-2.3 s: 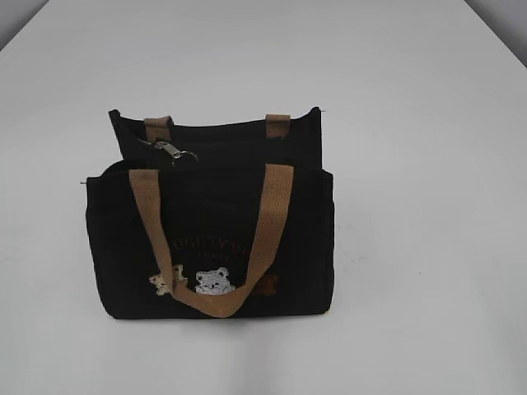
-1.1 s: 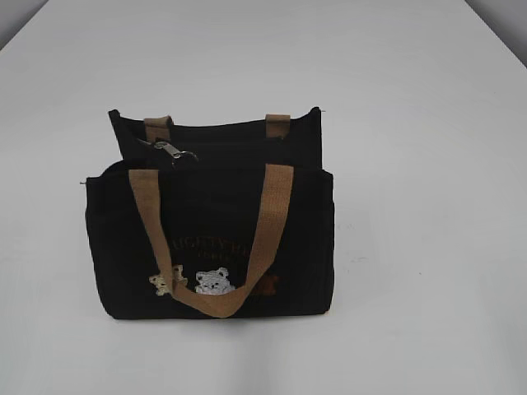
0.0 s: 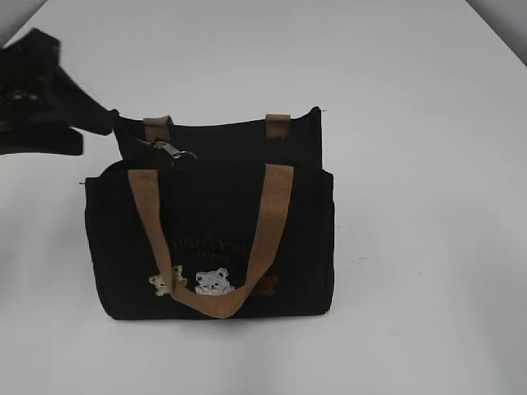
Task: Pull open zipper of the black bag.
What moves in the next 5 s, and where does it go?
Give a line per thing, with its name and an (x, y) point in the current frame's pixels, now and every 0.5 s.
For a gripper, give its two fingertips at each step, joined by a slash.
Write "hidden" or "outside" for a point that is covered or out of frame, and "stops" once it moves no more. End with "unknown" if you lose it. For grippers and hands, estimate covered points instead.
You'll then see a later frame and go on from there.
black bag with tan handles: (211, 221) (211, 216) (211, 215) (209, 214) (207, 212) (205, 210) (205, 210) (205, 210) (205, 210) (209, 209) (222, 208)
metal zipper pull with ring: (175, 152) (177, 145) (177, 149) (174, 153) (171, 156) (167, 158) (166, 157) (164, 157) (167, 156) (174, 154) (194, 144)
robot's left gripper: (82, 142)/(107, 127) (143, 151)/(167, 137) (152, 139)/(154, 138) (143, 123)/(144, 123) (142, 126)/(143, 125) (143, 125)/(144, 124) (143, 125)/(144, 124) (143, 125)/(144, 124) (143, 125)/(144, 124) (143, 125)/(144, 125) (149, 125)/(150, 124)
robot's right gripper: outside outside (312, 125)/(337, 100) (208, 124)/(228, 98) (180, 146)/(195, 115) (178, 130)/(194, 98) (161, 170)/(173, 141) (169, 156)/(177, 134) (181, 157)/(184, 147) (186, 144)/(186, 144) (221, 136)/(221, 136)

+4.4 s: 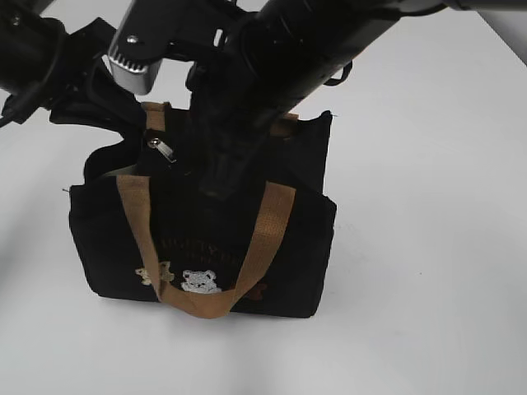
black bag with tan handles: (205, 210) (219, 208) (215, 209) (203, 210) (202, 211) (199, 213) stops
metal zipper pull with ring: (168, 156) (188, 147) (213, 137) (290, 133) (357, 154) hidden hidden hidden hidden hidden hidden
robot's left gripper: (143, 125)/(144, 125) (147, 124)/(148, 124) (147, 127)/(148, 127) (134, 130)/(135, 130) (133, 130)/(134, 130) (68, 94)/(98, 89) outside outside stops
robot's right gripper: (184, 150)/(184, 149) (211, 133)/(211, 133) (224, 134)/(224, 134) (291, 123)/(291, 123) (394, 135)/(394, 135) (386, 170)/(425, 147) outside outside stops

